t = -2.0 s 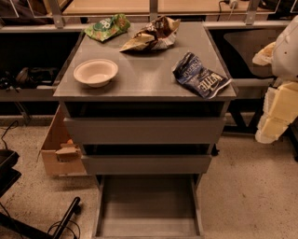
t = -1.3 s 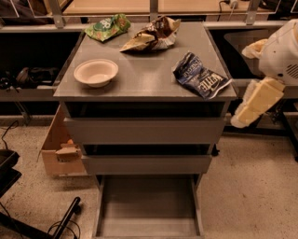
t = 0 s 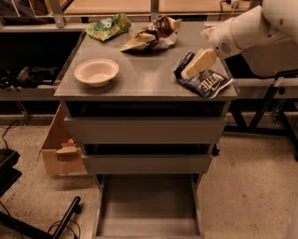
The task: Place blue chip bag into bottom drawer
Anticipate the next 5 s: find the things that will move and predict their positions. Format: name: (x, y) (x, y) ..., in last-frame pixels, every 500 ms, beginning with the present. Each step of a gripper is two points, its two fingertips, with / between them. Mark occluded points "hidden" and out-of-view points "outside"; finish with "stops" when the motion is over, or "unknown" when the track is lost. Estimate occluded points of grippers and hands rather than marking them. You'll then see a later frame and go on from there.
blue chip bag: (200, 77) (200, 79) (201, 81) (200, 80) (195, 76) (191, 72) (184, 71) (172, 80) (161, 91) (161, 90) (159, 89)
robot gripper: (184, 76)/(203, 34) (182, 78)/(196, 48) (180, 81)/(189, 62) (177, 81)/(183, 70) (173, 76)/(178, 64) (168, 71)/(173, 59) (160, 70)/(166, 56) (150, 80)/(155, 66) (140, 91)/(144, 77) (138, 90)/(143, 76) (134, 89)/(140, 75)

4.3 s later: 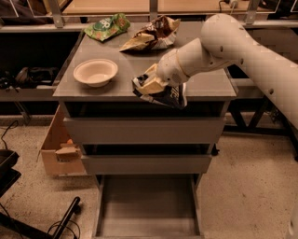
blue chip bag: (161, 91) (159, 89) (153, 104) (149, 141) (151, 170) (151, 190) (145, 197) (133, 200) (131, 209) (132, 220) (134, 227)
robot gripper: (140, 91)/(144, 77) (135, 89)/(141, 75) (128, 104)/(133, 88) (126, 138)/(130, 123) (130, 166)/(133, 152) (132, 185)/(135, 171) (127, 192)/(130, 178) (117, 195)/(121, 184) (117, 204)/(121, 194) (119, 215)/(123, 206) (122, 222)/(126, 213)

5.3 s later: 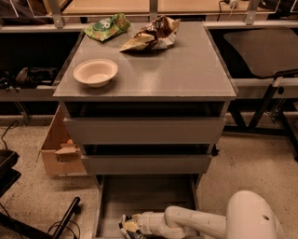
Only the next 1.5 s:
robot gripper: (124, 226)/(128, 218) (124, 227)/(128, 218) (122, 231)/(132, 215) (120, 235)/(136, 212)

